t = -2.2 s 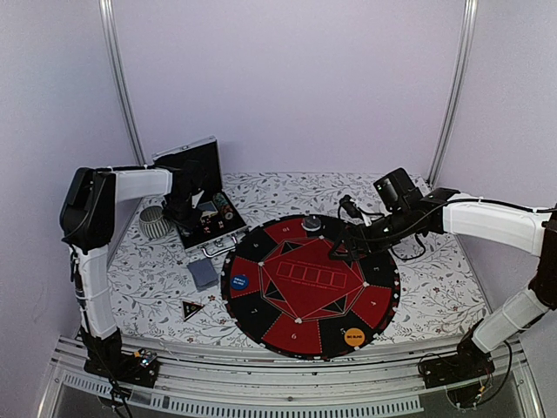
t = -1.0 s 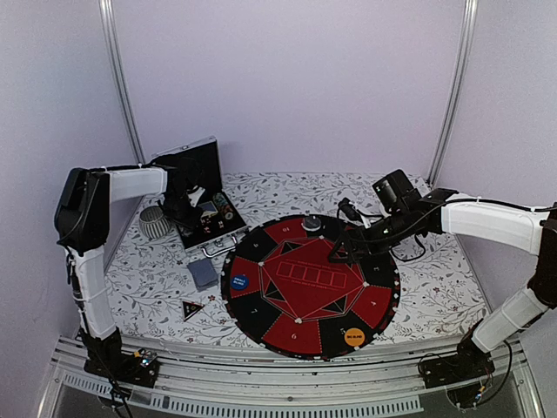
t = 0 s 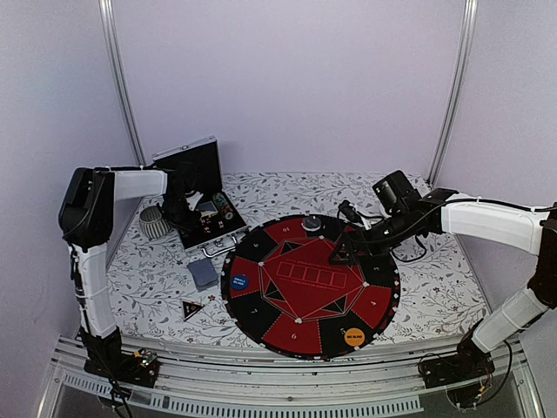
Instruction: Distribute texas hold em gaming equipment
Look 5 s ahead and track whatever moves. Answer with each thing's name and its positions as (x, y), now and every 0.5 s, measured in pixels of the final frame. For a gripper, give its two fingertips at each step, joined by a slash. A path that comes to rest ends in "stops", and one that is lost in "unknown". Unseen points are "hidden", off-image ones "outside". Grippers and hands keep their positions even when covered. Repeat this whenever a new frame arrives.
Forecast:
black and white poker chip stack: hidden hidden (214, 190) hidden hidden hidden hidden hidden (284, 249) hidden hidden
robot's left gripper: (183, 229)/(189, 232) (183, 227)/(185, 228) (206, 179)/(209, 180) (224, 203)/(226, 203) (224, 208)/(225, 208) (226, 208)/(227, 208) (235, 223)/(239, 222) (224, 220)/(241, 219) (177, 207)/(204, 208) (165, 217)/(195, 222) (164, 222)/(193, 227)
robot's right gripper: (330, 261)/(351, 257) (330, 261)/(351, 257) (303, 223)/(325, 208) (221, 243)/(238, 195) (213, 219)/(220, 194) (219, 215)/(225, 194) (231, 229)/(238, 210) (245, 232)/(252, 216) (278, 254)/(288, 242) (315, 283)/(327, 276) (343, 314)/(356, 309)

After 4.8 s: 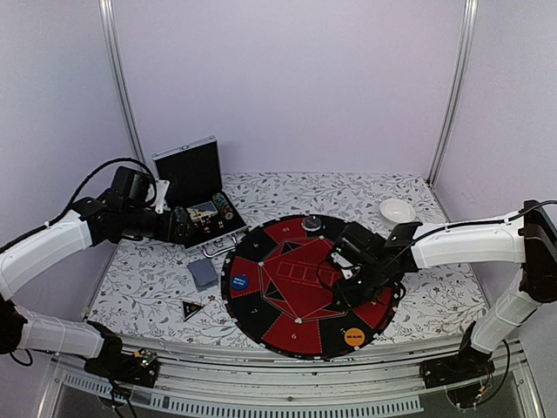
robot's right gripper: (335, 305)/(348, 300) (331, 320)/(344, 315) (313, 332)/(326, 325) (313, 333)/(326, 325) (312, 334)/(328, 324) (303, 333)/(329, 315) (296, 295)/(298, 292) (307, 311)/(307, 311) (310, 321)/(311, 320) (311, 324)/(311, 323) (302, 325)/(312, 316)

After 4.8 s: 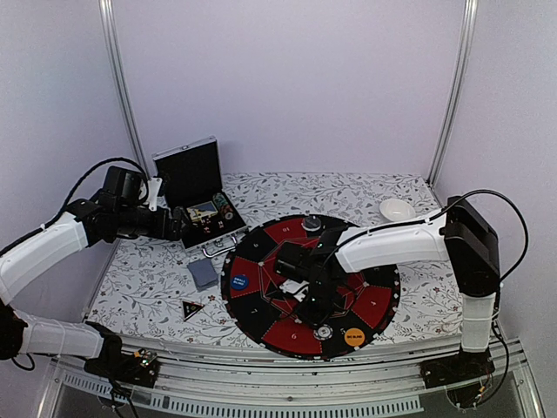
robot's left gripper: (160, 221)/(189, 225) (160, 221)/(189, 225) (159, 221)/(188, 225) (158, 221)/(188, 225) (158, 220)/(187, 225) (158, 220)/(187, 225) (161, 222)/(190, 226) (173, 198)/(190, 203) (175, 212)/(185, 217) (177, 218)/(186, 222) (179, 220)/(187, 223)
robot's right gripper: (312, 327)/(313, 326) (269, 298)/(296, 272) (284, 290)/(316, 268) (307, 342)/(338, 322) (315, 340)/(329, 330) (312, 342)/(333, 326) (294, 319)/(326, 298) (312, 283)/(342, 265) (314, 288)/(342, 267) stops

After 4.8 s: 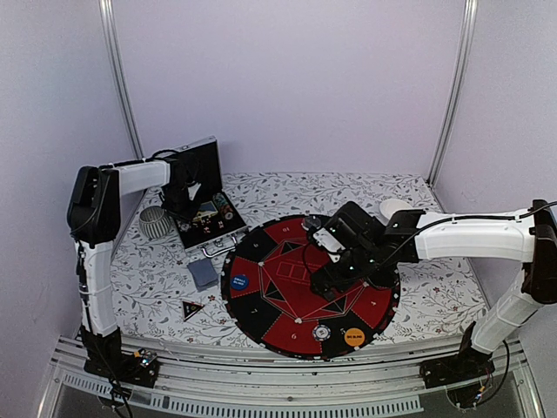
robot's right gripper: (313, 289)/(340, 267) (312, 290)/(339, 268) (312, 293)/(338, 271) (312, 295)/(338, 273) (313, 297)/(340, 275) (314, 299)/(341, 277) (315, 299)/(341, 277) (314, 301)/(340, 279) (313, 303)/(339, 281) stops

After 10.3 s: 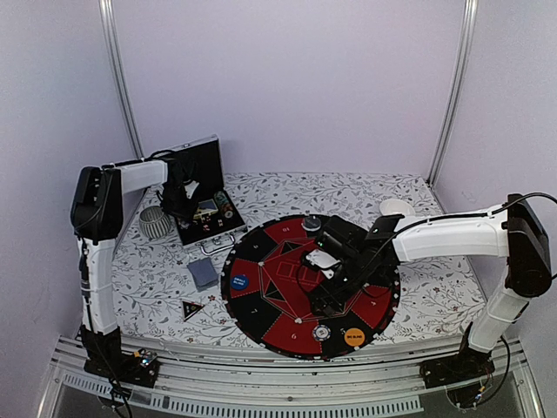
black and white poker chip stack: (184, 222) hidden (184, 222) (184, 222) hidden hidden hidden (192, 205) (217, 190) (222, 218) hidden
robot's left gripper: (175, 216)/(189, 222) (177, 219)/(188, 224) (178, 219)/(185, 222) (177, 220)/(187, 224) (180, 222)/(187, 224) (182, 220)/(191, 224) (183, 224)/(187, 225) (175, 189)/(181, 190) (228, 206)/(232, 206) (229, 219)/(233, 218) (231, 217)/(235, 216)
robot's right gripper: (313, 311)/(338, 290) (312, 313)/(337, 291) (312, 314)/(336, 293) (312, 314)/(336, 293) (312, 316)/(336, 295) (312, 316)/(336, 295) (311, 317)/(335, 296) (307, 294)/(333, 272) (232, 231)/(261, 193) (222, 235)/(243, 200) (226, 226)/(237, 206)

